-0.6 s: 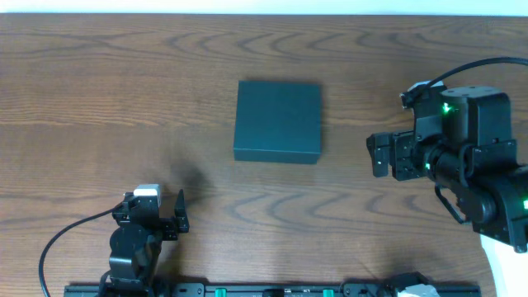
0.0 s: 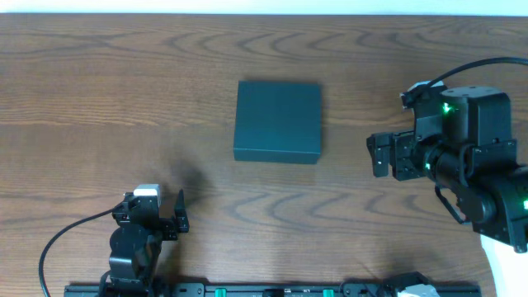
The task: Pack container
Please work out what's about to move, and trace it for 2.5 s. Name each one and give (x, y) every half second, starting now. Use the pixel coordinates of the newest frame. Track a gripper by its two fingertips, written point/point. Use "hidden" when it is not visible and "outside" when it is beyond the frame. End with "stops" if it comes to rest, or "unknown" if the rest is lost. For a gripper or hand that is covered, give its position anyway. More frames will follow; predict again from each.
robot's right gripper: (369, 139)/(422, 130) (374, 177)/(426, 169) (357, 212)/(400, 205) stops

